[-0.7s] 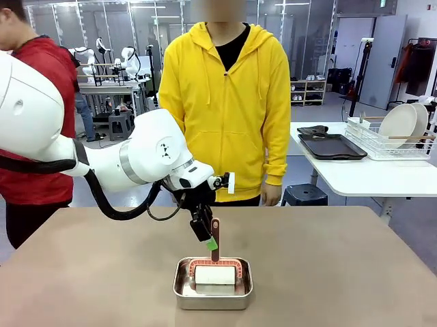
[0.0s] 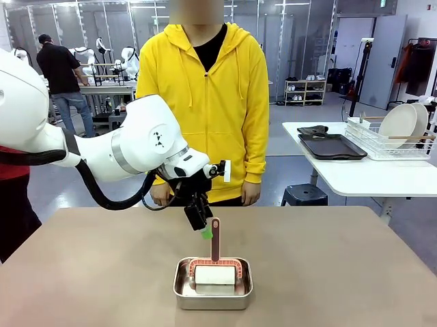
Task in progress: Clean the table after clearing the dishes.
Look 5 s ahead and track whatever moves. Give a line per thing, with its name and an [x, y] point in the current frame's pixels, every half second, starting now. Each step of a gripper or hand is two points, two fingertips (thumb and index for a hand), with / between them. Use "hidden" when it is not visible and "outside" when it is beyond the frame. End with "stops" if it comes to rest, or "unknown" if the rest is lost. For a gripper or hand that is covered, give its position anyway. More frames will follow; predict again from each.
human hand on the left: [165, 205]/[160, 206] [168, 205]/[163, 206] [170, 204]/[166, 206] [172, 204]/[167, 205] [172, 204]/[168, 206] [174, 204]/[170, 206] stops
robot's left gripper: [210, 238]/[213, 218] [210, 238]/[213, 219] [210, 238]/[213, 219] [210, 238]/[213, 219] [210, 238]/[213, 218] [195, 206]/[196, 195] [138, 147]/[140, 159] [46, 147]/[51, 172] outside outside outside

